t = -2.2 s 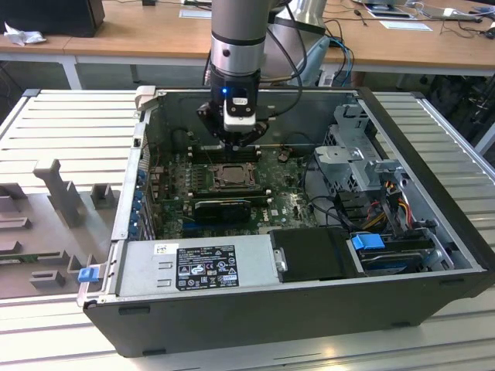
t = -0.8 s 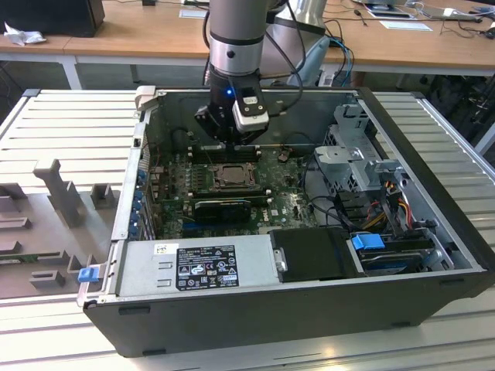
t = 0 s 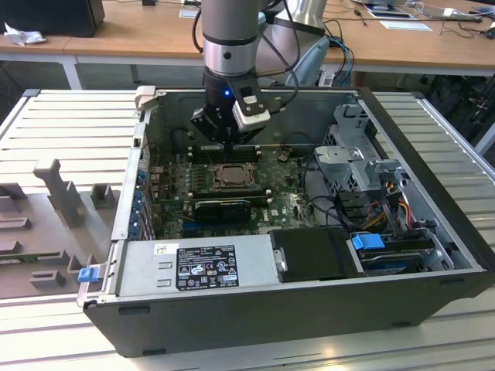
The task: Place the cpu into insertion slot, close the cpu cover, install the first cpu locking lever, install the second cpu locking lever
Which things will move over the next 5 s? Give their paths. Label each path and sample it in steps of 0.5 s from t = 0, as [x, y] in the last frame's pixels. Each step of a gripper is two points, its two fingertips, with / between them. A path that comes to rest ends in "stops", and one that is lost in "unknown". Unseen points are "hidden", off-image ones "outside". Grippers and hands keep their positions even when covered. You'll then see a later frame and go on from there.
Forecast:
gripper: [229, 159]/[228, 159] [227, 159]/[227, 159] [226, 159]/[225, 159] [223, 159]/[223, 159] [219, 159]/[218, 159] [208, 159]/[208, 159] [207, 159]/[207, 159] [197, 154]/[197, 154] [194, 150]/[194, 150] [197, 148]/[197, 148] [209, 148]/[208, 148]

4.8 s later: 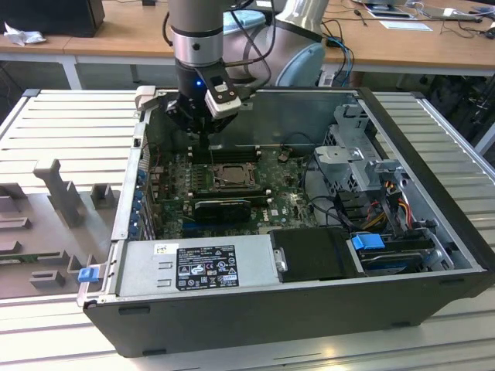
first metal cpu locking lever: [212, 156] [223, 157] [230, 157] [230, 157] [230, 157] [230, 157] [230, 157] [230, 158] [230, 160] stops
gripper: [204, 148]/[203, 148] [219, 148]/[218, 148] [228, 148]/[228, 148] [230, 149]/[230, 149] [233, 150]/[232, 150] [232, 151]/[232, 151] [233, 151]/[233, 151] [234, 154]/[234, 154] [238, 155]/[238, 155] [238, 158]/[238, 158] [239, 159]/[239, 159]

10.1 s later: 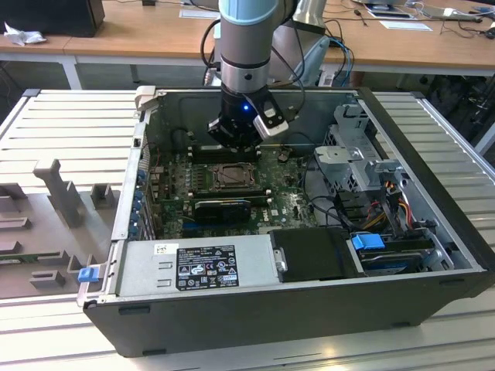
gripper: [240, 160]/[240, 160] [240, 162]/[240, 162] [240, 161]/[240, 161] [241, 156]/[241, 156] [241, 157]/[241, 157] [241, 159]/[241, 159] [242, 158]/[241, 158] [242, 156]/[242, 156] [243, 163]/[242, 163] [243, 170]/[243, 170] [243, 178]/[242, 178]

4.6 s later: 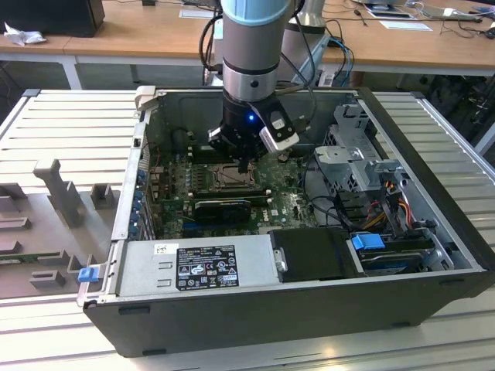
second metal cpu locking lever: [231, 179] [231, 179] [231, 180] [230, 182] [230, 184] [230, 185] stops
gripper: [243, 171]/[243, 171] [242, 178]/[242, 178] [236, 180]/[235, 180] [228, 181]/[228, 181] [227, 184]/[227, 184] [221, 186]/[221, 186] [217, 187]/[217, 187] [215, 189]/[215, 189] [214, 188]/[214, 188] stops

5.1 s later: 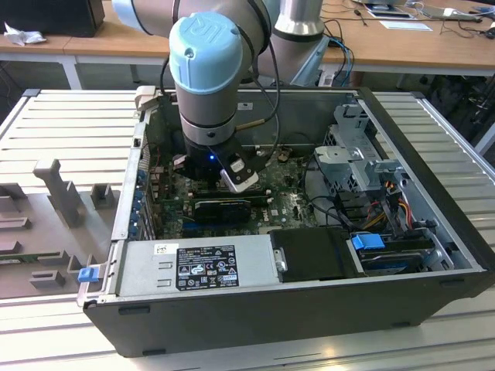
second metal cpu locking lever: [230, 189] [230, 186] [230, 184] [230, 181] stops
gripper: [212, 185]/[212, 186] [212, 186]/[212, 186] [212, 179]/[212, 180] [212, 176]/[211, 176] [212, 174]/[212, 175] [216, 173]/[216, 173] [216, 168]/[216, 168] [221, 168]/[220, 168] [224, 164]/[224, 164] [233, 165]/[233, 165] [234, 170]/[234, 170]

